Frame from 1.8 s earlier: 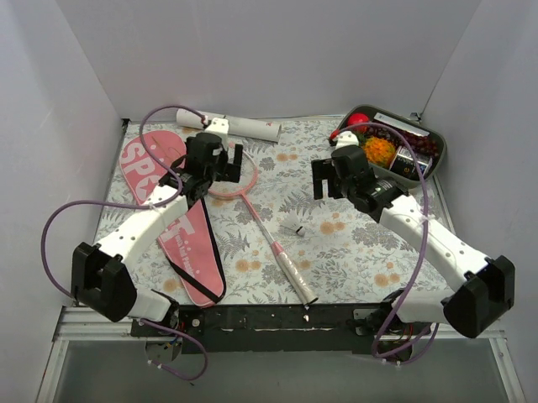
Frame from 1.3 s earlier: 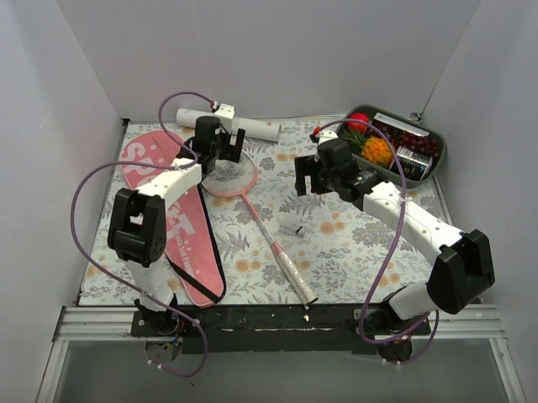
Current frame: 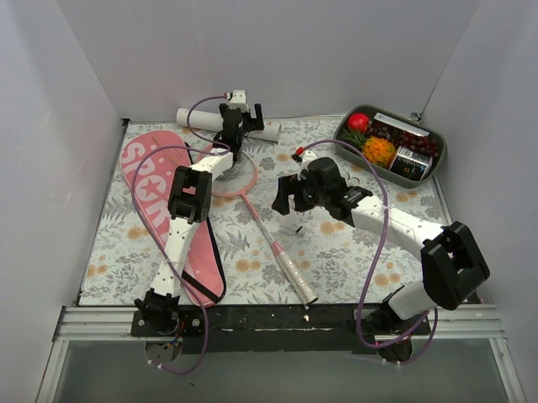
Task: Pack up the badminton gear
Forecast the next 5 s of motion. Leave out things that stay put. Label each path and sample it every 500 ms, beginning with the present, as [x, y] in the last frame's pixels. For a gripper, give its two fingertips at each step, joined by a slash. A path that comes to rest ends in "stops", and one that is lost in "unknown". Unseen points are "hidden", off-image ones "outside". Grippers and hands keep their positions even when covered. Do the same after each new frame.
robot's left gripper: [236, 114]/[260, 114] [234, 120]/[253, 123] [235, 138]/[245, 141] [231, 138]/[252, 150] [224, 132]/[250, 136] [224, 170]/[251, 170] [220, 180]/[246, 180] [220, 181]/[247, 181] [220, 185]/[246, 185] [219, 187]/[245, 187] [207, 181]/[236, 182]
robot's right gripper: [273, 206]/[293, 200] [268, 212]/[288, 205] [273, 218]/[293, 210] [276, 220]/[298, 211] [286, 167]/[307, 167] [269, 142]/[285, 144] [270, 129]/[283, 133] [269, 128]/[278, 132] [272, 130]/[274, 132] [270, 128]/[270, 128] [264, 124]/[264, 124]

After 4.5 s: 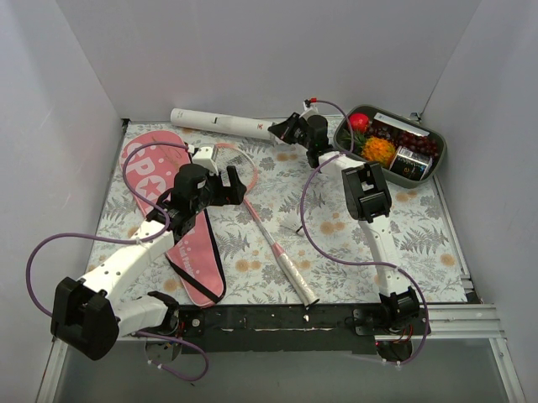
white shuttlecock tube: [223, 123] [224, 125] [237, 143] [246, 129] [256, 125] stops
clear plastic tube lid: [275, 132] [271, 128] [273, 115] [287, 144] [306, 166] [330, 213] [352, 243] [361, 249] stops
robot's left gripper: [219, 187]/[246, 187] [209, 182]/[237, 183] [200, 181]/[230, 183] [201, 174]/[231, 179] [202, 172]/[232, 178] [204, 177]/[233, 184] [207, 190]/[235, 196] [206, 194]/[233, 201] [209, 196]/[235, 203] [217, 201]/[242, 209] [224, 203]/[248, 213]
robot's right gripper: [270, 129]/[270, 129] [264, 127]/[264, 127] [272, 112]/[272, 112] [285, 149]/[285, 149] [300, 160]/[300, 160] [326, 210]/[326, 210] [349, 241]/[349, 241] [345, 241]/[360, 243] [305, 164]/[324, 167] [305, 137]/[320, 143] [300, 124]/[310, 130]

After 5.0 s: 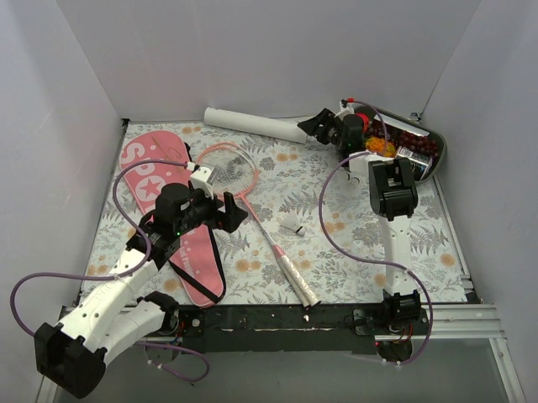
white shuttlecock tube: [256, 125] [255, 123] [254, 123] [252, 124] [251, 133] [252, 151] [260, 206] [243, 237] [240, 241] [240, 241] [235, 246]
robot's left gripper: [224, 203]/[248, 213] [228, 205]/[251, 216] [229, 207]/[252, 217] [227, 207]/[251, 217] [207, 175]/[236, 191] [203, 172]/[229, 202] [239, 191]/[254, 223] [260, 207]/[270, 239] [272, 221]/[278, 249] [271, 225]/[277, 249] [258, 226]/[267, 249]
robot's right gripper: [300, 124]/[310, 130] [297, 120]/[305, 126] [292, 126]/[295, 128] [291, 125]/[291, 125] [292, 107]/[292, 107] [290, 147]/[290, 147] [293, 192]/[293, 192] [285, 218]/[285, 218] [287, 221]/[287, 221] [290, 227]/[290, 224] [313, 187]/[325, 176]

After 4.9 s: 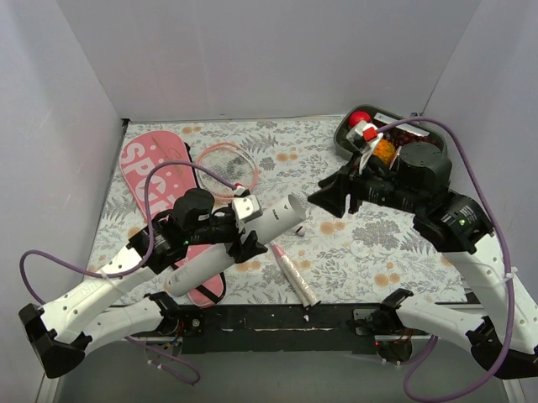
white shuttlecock tube: [235, 246] [231, 246] [230, 248] [231, 250] [230, 251] [229, 251] [231, 251] [232, 251] [231, 253] [231, 254] [231, 258]
white shuttlecock: hidden hidden hidden hidden hidden hidden hidden [335, 145] [315, 190] [301, 212] [272, 219]
robot's left gripper: [260, 226]/[268, 249] [253, 226]/[262, 249] [253, 228]/[261, 252] [251, 231]/[258, 256] [250, 232]/[258, 256] [250, 232]/[257, 257] [250, 232]/[258, 256] [253, 232]/[260, 256] [251, 234]/[257, 260] [253, 236]/[259, 261] [249, 239]/[255, 264]
robot's right gripper: [307, 196]/[317, 183] [314, 195]/[326, 192] [329, 182]/[344, 180] [331, 174]/[345, 168] [331, 173]/[342, 168] [343, 173]/[343, 173] [337, 157]/[337, 157] [335, 140]/[335, 140] [315, 187]/[315, 187] [310, 204]/[310, 204] [279, 214]/[279, 214]

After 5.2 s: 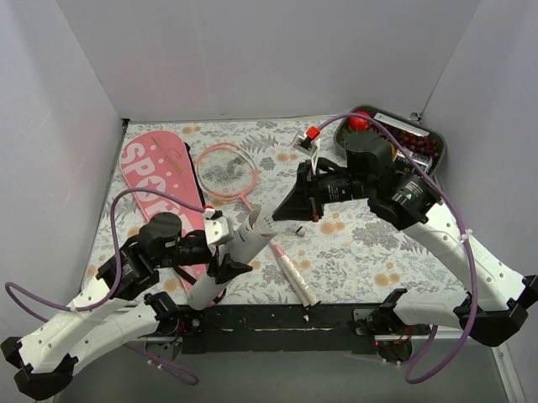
robot's left gripper: [248, 242]/[254, 268] [250, 240]/[256, 266] [252, 241]/[257, 266] [251, 242]/[257, 267] [250, 246]/[255, 271] [254, 245]/[259, 271] [254, 244]/[260, 270] [254, 244]/[259, 270] [251, 245]/[256, 270] [245, 248]/[249, 276] [246, 251]/[250, 279]
robot's right gripper: [271, 216]/[271, 216] [270, 212]/[270, 212] [273, 214]/[273, 214] [256, 222]/[256, 222] [247, 241]/[247, 241] [257, 239]/[264, 224] [301, 180]/[318, 168] [296, 189]/[312, 184] [279, 203]/[296, 199] [281, 210]/[298, 206] [291, 227]/[306, 222]

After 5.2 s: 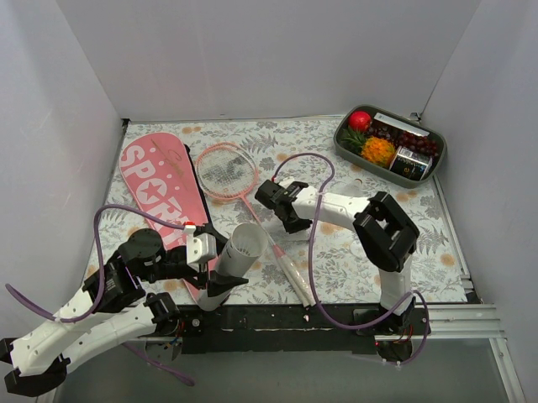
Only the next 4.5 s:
white shuttlecock tube: [232, 266] [236, 266] [244, 263] [245, 261] [244, 262] [243, 262] [242, 262] [241, 262] [234, 267] [234, 267]
white shuttlecock: [299, 231] [303, 223] [305, 168] [306, 190] [290, 213] [276, 230] [272, 233] [269, 234] hidden hidden
robot's left gripper: [246, 251]/[250, 280] [250, 251]/[253, 279] [260, 248]/[265, 274] [261, 246]/[266, 271] [261, 247]/[266, 272] [259, 246]/[264, 272] [258, 246]/[263, 272] [257, 246]/[262, 272] [255, 254]/[260, 279] [252, 253]/[257, 278]
robot's right gripper: [301, 229]/[304, 228] [306, 221]/[306, 221] [309, 158]/[309, 158] [300, 179]/[300, 179] [285, 217]/[285, 217] [269, 233]/[271, 226] [286, 210]/[291, 201] [278, 221]/[278, 221] [260, 253]/[260, 253] [262, 245]/[264, 241]

